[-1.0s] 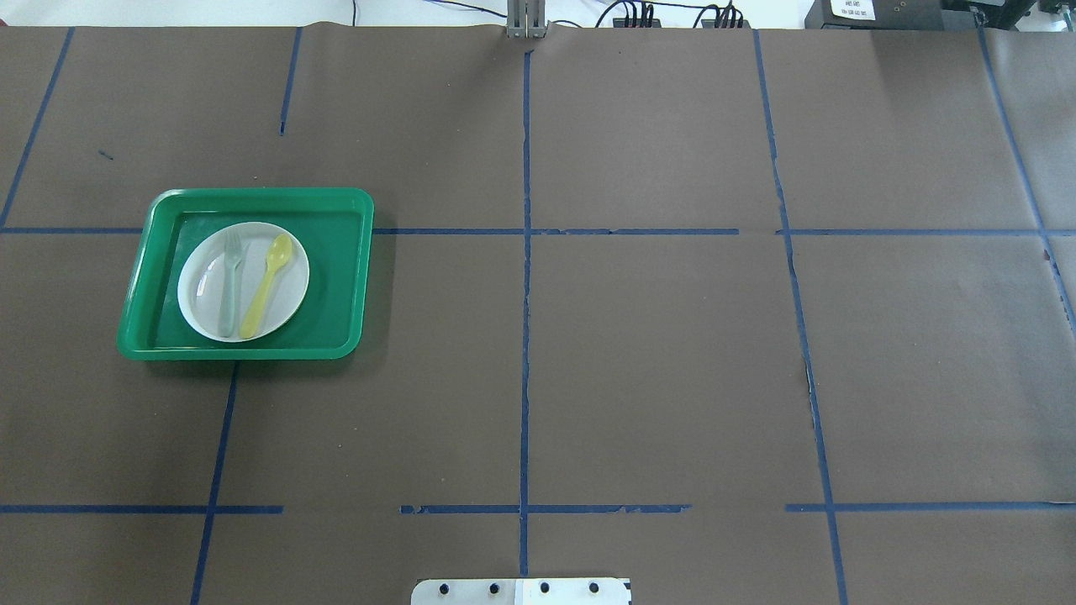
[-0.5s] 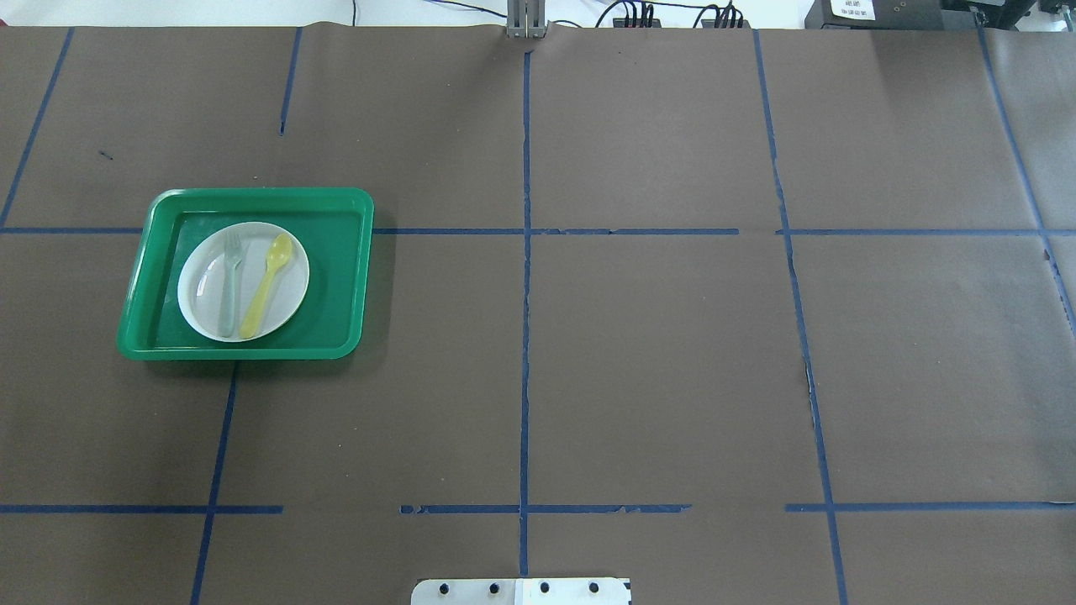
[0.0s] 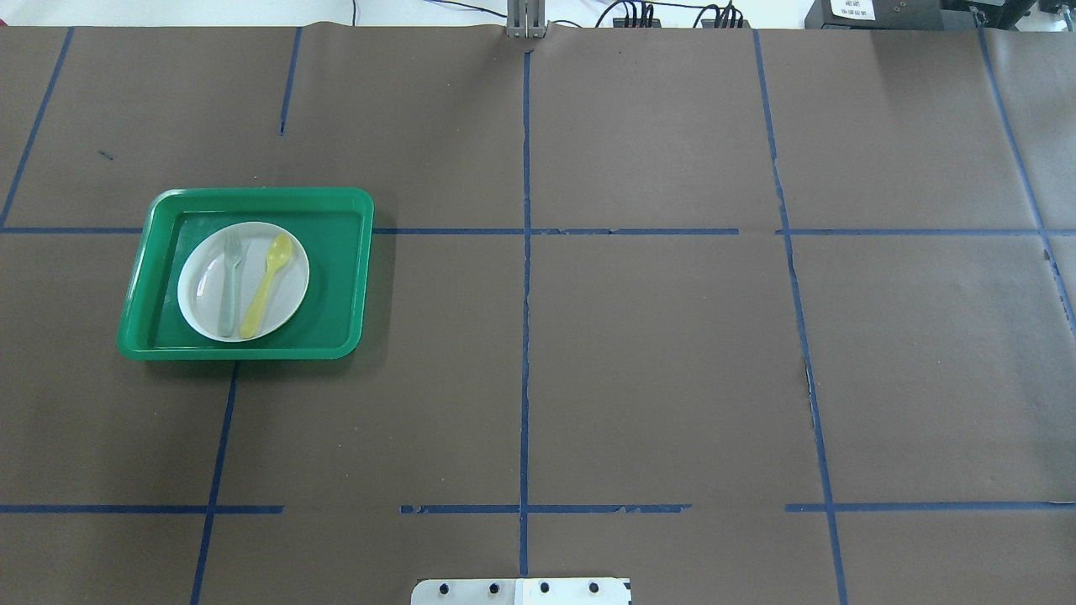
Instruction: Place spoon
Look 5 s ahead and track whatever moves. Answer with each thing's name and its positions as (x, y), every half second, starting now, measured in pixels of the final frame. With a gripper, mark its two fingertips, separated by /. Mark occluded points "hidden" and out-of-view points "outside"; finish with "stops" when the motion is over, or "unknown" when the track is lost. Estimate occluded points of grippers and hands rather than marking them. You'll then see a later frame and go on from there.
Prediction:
robot's left gripper: outside outside outside (97, 206)/(161, 208) (179, 252)/(239, 260) (215, 276)/(272, 285) (229, 282)/(284, 293) (249, 284)/(284, 291) (250, 287)/(279, 293) (259, 290)/(274, 293) (260, 287)/(270, 289)

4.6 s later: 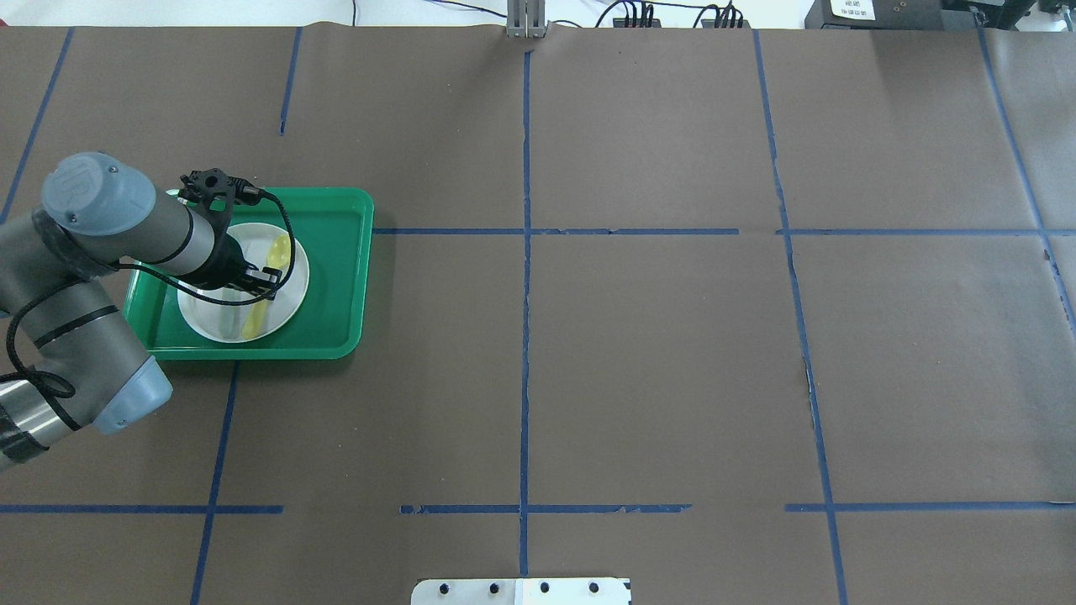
yellow plastic spoon: (269, 282) (276, 269) (283, 256) (309, 266) (327, 281) stops
robot's left gripper: (262, 290)/(271, 292) (257, 284)/(267, 286) (261, 267)/(272, 267) (305, 274)/(316, 272) (324, 292)/(335, 291) (327, 291)/(338, 290) (305, 271)/(352, 267) (266, 226)/(327, 220) (98, 194)/(166, 201) outside outside

